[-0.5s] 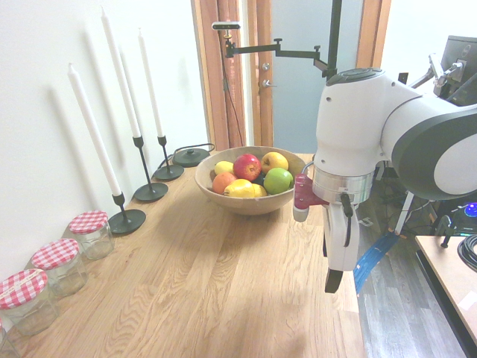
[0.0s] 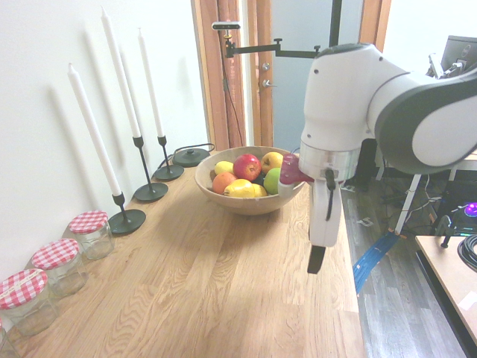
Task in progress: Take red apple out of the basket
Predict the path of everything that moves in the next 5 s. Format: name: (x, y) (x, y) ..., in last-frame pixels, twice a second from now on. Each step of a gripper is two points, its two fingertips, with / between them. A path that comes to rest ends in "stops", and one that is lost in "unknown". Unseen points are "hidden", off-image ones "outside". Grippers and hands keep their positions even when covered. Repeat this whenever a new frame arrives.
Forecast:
red apple: (247, 168) (247, 168) (247, 168) (247, 167) (249, 166) (250, 166) (250, 166) (250, 166) (245, 165) (231, 163) (217, 162)
gripper: (310, 236)/(310, 266) (282, 194)/(274, 214) (270, 164)/(258, 177) (271, 146)/(253, 154) (266, 146)/(247, 153) (261, 156)/(242, 163) (260, 160)/(241, 168) (260, 160)/(242, 167) (259, 160)/(243, 166) (252, 146)/(236, 151) (228, 133)/(215, 141)

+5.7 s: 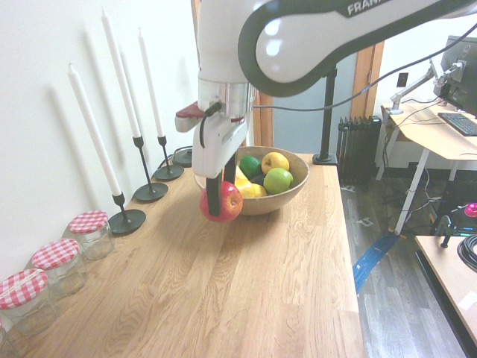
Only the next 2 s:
red apple: (221, 201) (224, 228) (221, 236) (221, 242) (221, 248)
gripper: (229, 194)/(218, 212) (229, 216)/(218, 235) (227, 224)/(216, 243) (227, 232)/(216, 252) (226, 234)/(216, 254)

